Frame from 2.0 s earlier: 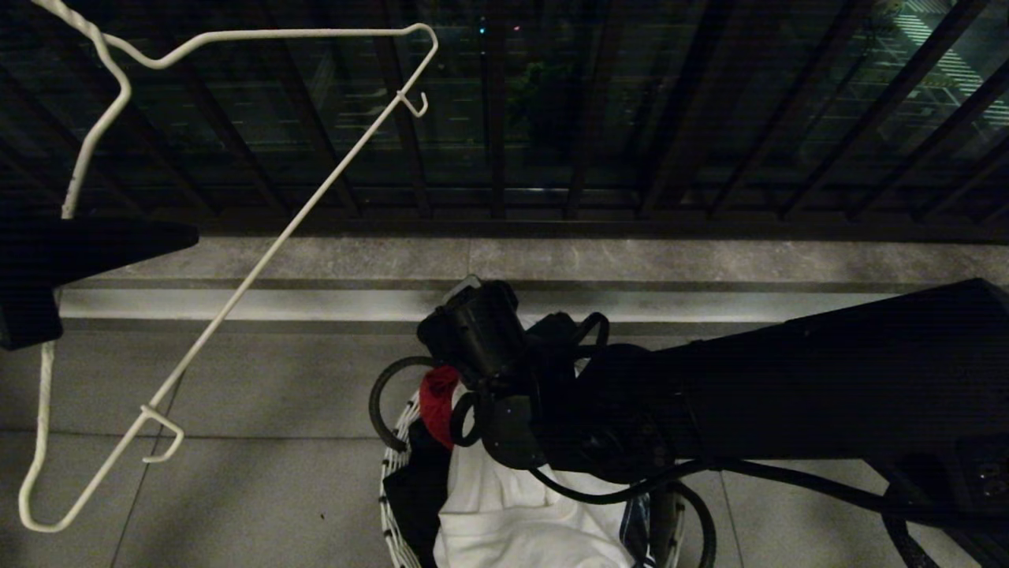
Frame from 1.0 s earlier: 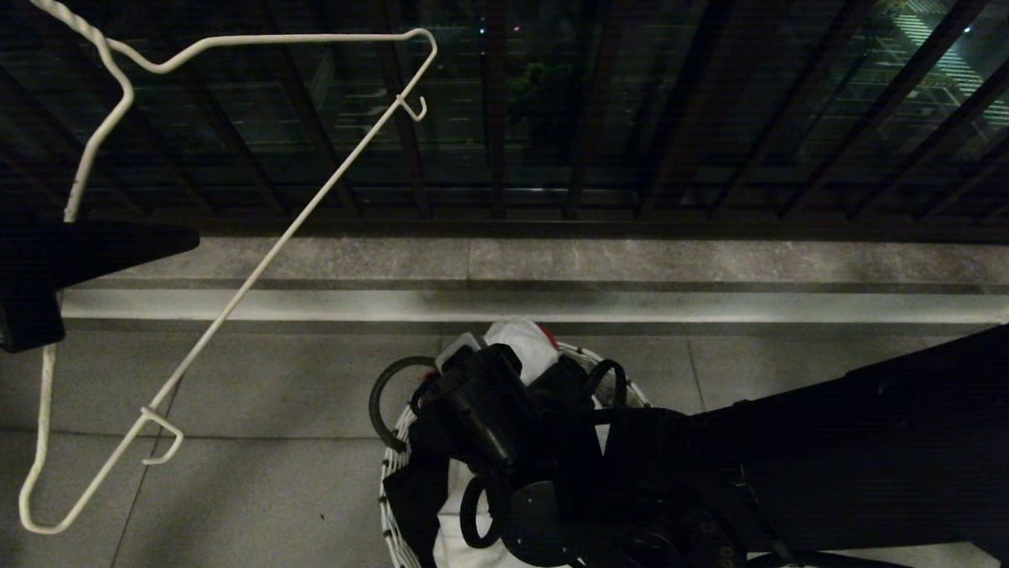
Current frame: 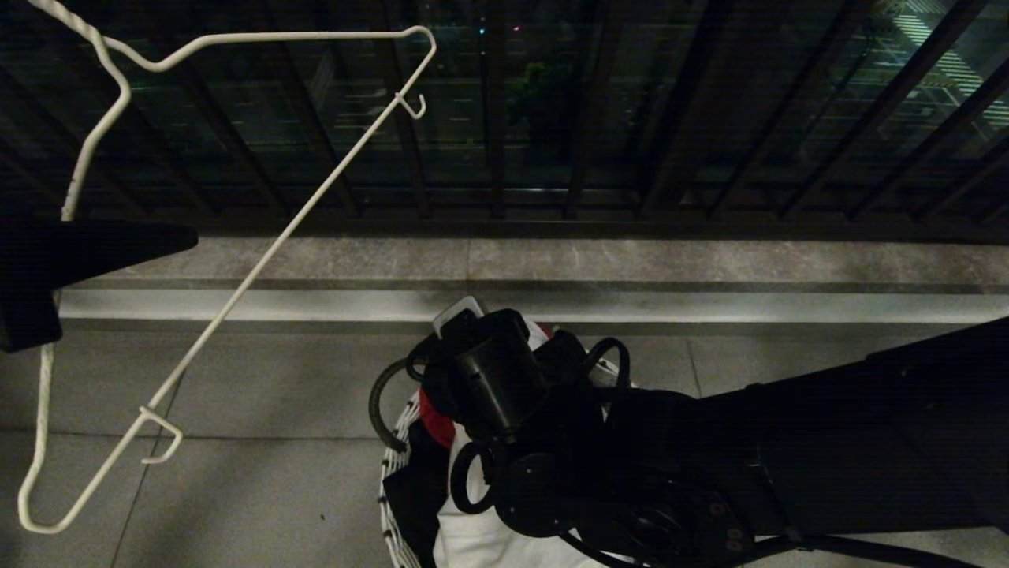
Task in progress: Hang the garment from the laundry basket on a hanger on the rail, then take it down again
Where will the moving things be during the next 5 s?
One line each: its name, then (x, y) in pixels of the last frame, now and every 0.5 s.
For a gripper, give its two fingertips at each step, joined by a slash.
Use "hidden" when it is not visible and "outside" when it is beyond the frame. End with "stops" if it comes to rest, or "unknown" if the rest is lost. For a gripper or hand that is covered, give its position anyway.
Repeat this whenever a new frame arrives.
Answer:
white wire hanger: (184, 188) (178, 186) (178, 186) (178, 186) (175, 185) (174, 183) (171, 181) (173, 182) (187, 194) (216, 224) (230, 239)
robot's left gripper: (184, 228)/(191, 229) (177, 226)/(184, 227) (178, 226)/(185, 228) (177, 227)/(184, 228) (175, 225)/(182, 226) (174, 224)/(181, 225) (171, 223)/(178, 224) (169, 222)/(176, 223) (185, 231)/(192, 232) (240, 269)/(247, 271) (247, 270)/(253, 271)
robot's right gripper: (481, 389)/(554, 336) (508, 373)/(585, 321) (516, 372)/(591, 323) (508, 378)/(580, 330) (493, 366)/(565, 322) (493, 373)/(564, 328) (493, 378)/(562, 333) (509, 354)/(544, 333) (515, 291)/(517, 290) (520, 304)/(522, 303) (522, 393)/(523, 392)

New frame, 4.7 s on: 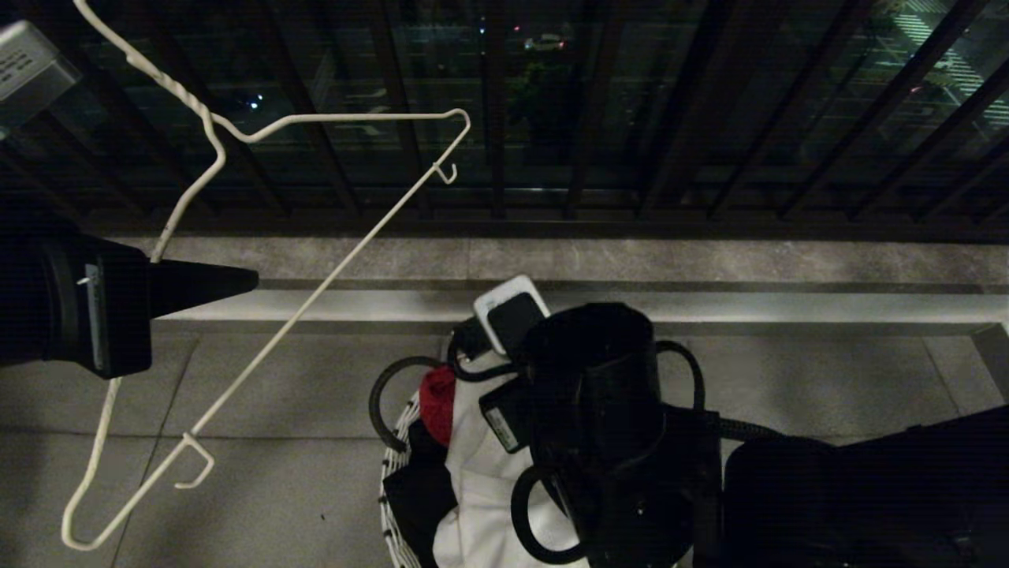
white wire hanger: (230, 240) (229, 238) (226, 235) (219, 230) (213, 227) (207, 224) (202, 221) (201, 220) (201, 222) (248, 251) (262, 260)
white T-shirt with blue print: (533, 470) (533, 470) (533, 470) (533, 470) (534, 470) (536, 469) (538, 469) (539, 468) (540, 465) (545, 456) (548, 454)
robot's left gripper: (247, 271)/(254, 273) (245, 269)/(252, 270) (243, 268)/(250, 270) (235, 265)/(242, 266) (222, 258)/(229, 260) (217, 256)/(225, 258) (218, 257)/(225, 258) (216, 255)/(223, 257) (217, 256)/(224, 258) (268, 285)/(275, 287) (288, 300)/(295, 302)
robot's right gripper: (521, 353)/(522, 352) (520, 401)/(523, 398) (496, 401)/(545, 365) (490, 385)/(553, 341) (508, 368)/(578, 321) (516, 368)/(589, 319) (504, 367)/(575, 319) (510, 369)/(575, 323) (532, 338)/(543, 330) (545, 290)/(547, 289) (552, 286)/(554, 285)

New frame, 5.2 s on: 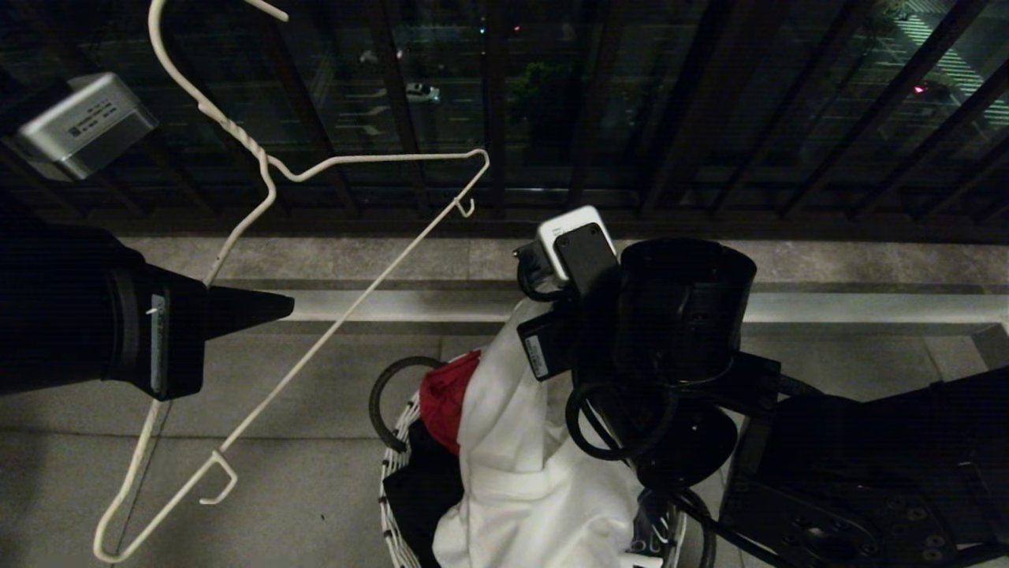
white wire hanger: (263, 262) (259, 258) (256, 256) (254, 255) (252, 254) (252, 255) (255, 258) (257, 298) (230, 372) (246, 398) (255, 402)
white T-shirt with blue print: (549, 454) (549, 459) (546, 461) (542, 461) (537, 461) (535, 465) (532, 470) (533, 469) (539, 458) (539, 441) (538, 429)
robot's left gripper: (284, 298)/(291, 300) (278, 295)/(285, 298) (276, 294)/(283, 296) (268, 294)/(275, 296) (268, 294)/(275, 297) (270, 296)/(277, 299) (271, 298)/(278, 301) (265, 336)/(271, 340) (196, 411)/(202, 417) (202, 427)/(208, 434) (208, 429)/(213, 436)
robot's right gripper: (548, 292)/(551, 291) (546, 294)/(549, 293) (545, 297)/(547, 296) (543, 301)/(545, 300) (543, 301)/(545, 300) (544, 301)/(546, 300) (543, 302)/(546, 301) (549, 297)/(551, 296) (555, 280)/(558, 280) (546, 253)/(548, 252) (534, 238)/(536, 238)

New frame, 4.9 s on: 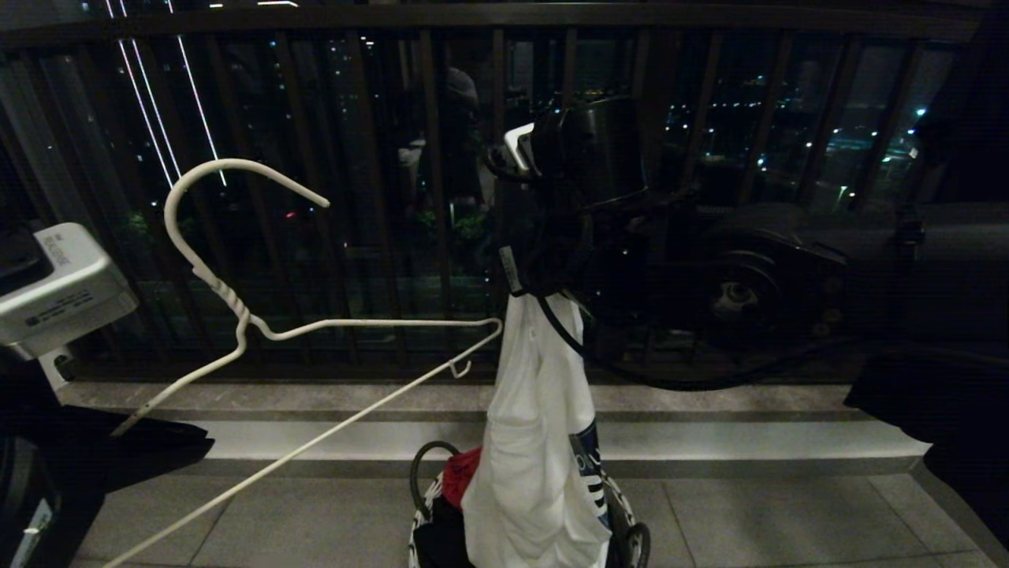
white wire hanger: (254, 401) (264, 407) (300, 390) (323, 359) (349, 354) (383, 346) (427, 325) (445, 302) (446, 293) (443, 289) (443, 279)
white T-shirt with blue print: (538, 429) (539, 425) (539, 425) (536, 426) (531, 428) (526, 431) (517, 416) (514, 399) (512, 392) (509, 389) (508, 384)
robot's left gripper: (208, 429)/(214, 436) (217, 436)/(222, 444) (266, 423)/(271, 429) (302, 386)/(308, 390) (304, 385)/(310, 388) (359, 352)/(366, 355) (407, 339)/(413, 341) (434, 316)/(440, 317) (440, 299)/(446, 299) (436, 294)/(443, 294) (438, 280)/(444, 280)
robot's right gripper: (535, 240)/(537, 239) (537, 232)/(539, 232) (539, 234)/(541, 233) (530, 238)/(532, 237) (519, 237)/(521, 236) (500, 246)/(502, 245) (471, 232)/(474, 232) (476, 232)/(478, 231) (465, 227)/(467, 227) (443, 232)/(445, 232) (433, 233)/(436, 233)

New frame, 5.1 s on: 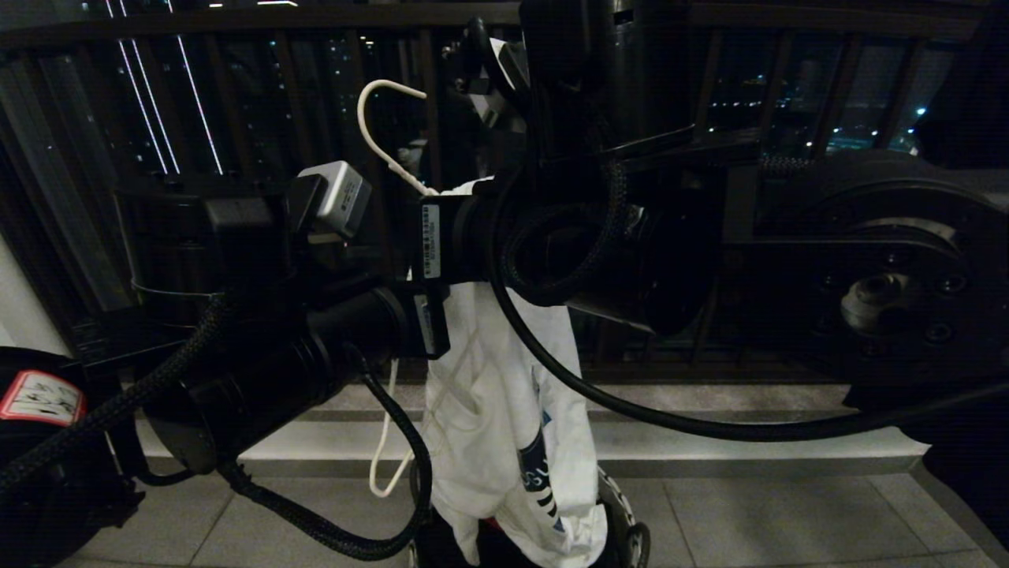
white wire hanger: (443, 275) (442, 274) (434, 271) (430, 259) (432, 273) (437, 300) (441, 338) (444, 366) (450, 383) (462, 401) (470, 419)
white T-shirt with blue print: (508, 382) (504, 382) (495, 379) (497, 367) (500, 377) (508, 397) (523, 426) (534, 453) (542, 469) (554, 484) (564, 499)
robot's left gripper: (438, 280)/(444, 280) (438, 280)/(444, 280) (433, 275)/(439, 275) (426, 262)/(433, 262) (433, 279)/(439, 279) (441, 301)/(446, 302) (444, 346)/(449, 349) (454, 394)/(458, 398) (442, 407)/(447, 412) (450, 438)/(454, 445) (458, 472)/(463, 481)
robot's right gripper: (429, 234)/(432, 234) (418, 240)/(424, 239) (390, 237)/(462, 231) (440, 223)/(532, 219) (547, 208)/(584, 207) (622, 221)/(624, 221) (644, 257)/(648, 255) (601, 245)/(639, 196) (606, 307)/(627, 210) (596, 342)/(605, 226) (579, 395)/(582, 273)

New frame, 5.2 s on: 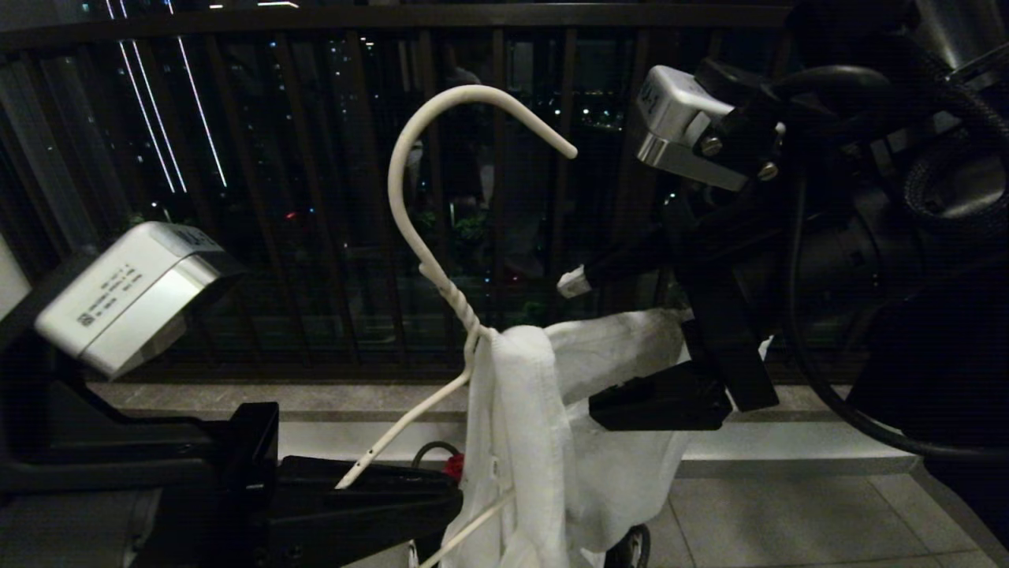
white wire hanger: (473, 426) (467, 418) (467, 420) (471, 426) (474, 426) (478, 425) (485, 419) (499, 406) (521, 385) (545, 340) (558, 291)
white T-shirt with blue print: (568, 505) (568, 503) (574, 507) (595, 515) (619, 518) (638, 521) (638, 521) (645, 516) (660, 506) (668, 480) (663, 453)
robot's left gripper: (457, 483)/(461, 493) (441, 472)/(444, 483) (434, 475)/(438, 487) (431, 475)/(434, 487) (424, 469)/(427, 482) (423, 469)/(426, 482) (418, 443)/(433, 509) (354, 332)/(379, 422) (237, 185)/(237, 184) (226, 189)/(227, 171) (337, 321)/(339, 321)
robot's right gripper: (563, 419)/(565, 291) (550, 454)/(543, 311) (535, 475)/(524, 325) (529, 412)/(525, 365) (535, 402)/(532, 367) (536, 400)/(534, 364) (539, 395)/(536, 365) (552, 377)/(552, 371) (573, 367)/(573, 361) (597, 316)/(597, 312) (597, 271)/(597, 268)

